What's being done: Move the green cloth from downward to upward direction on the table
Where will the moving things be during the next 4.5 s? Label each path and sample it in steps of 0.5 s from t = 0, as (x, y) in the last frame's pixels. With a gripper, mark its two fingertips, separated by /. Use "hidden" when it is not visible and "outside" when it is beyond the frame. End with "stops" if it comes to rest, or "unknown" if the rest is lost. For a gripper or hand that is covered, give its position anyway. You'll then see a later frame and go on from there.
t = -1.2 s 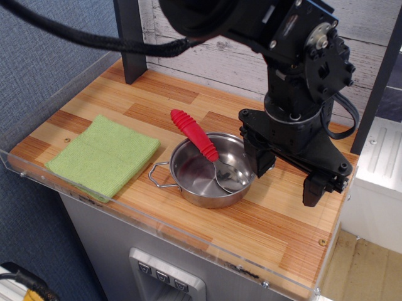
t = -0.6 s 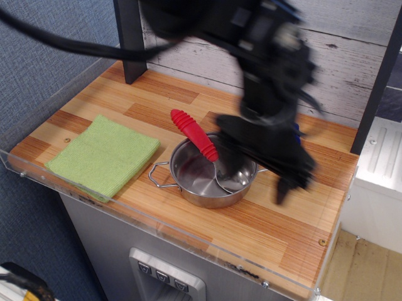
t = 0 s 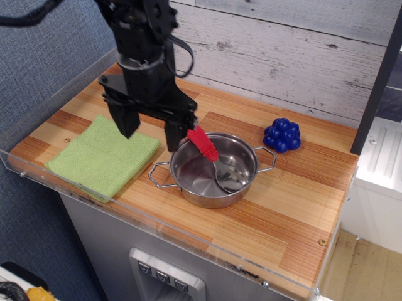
green cloth: (103, 157) (103, 157) (103, 157) (106, 153) (119, 129) (138, 110) (146, 103) stops
black robot gripper: (128, 137)/(172, 151) (90, 141)/(134, 152) (84, 151)/(124, 162) (82, 156)/(120, 165) (97, 134)/(134, 140) (117, 115)/(154, 120) (126, 107)/(162, 112) (125, 99)/(163, 104) (127, 78)/(167, 83) (122, 71)/(167, 80)

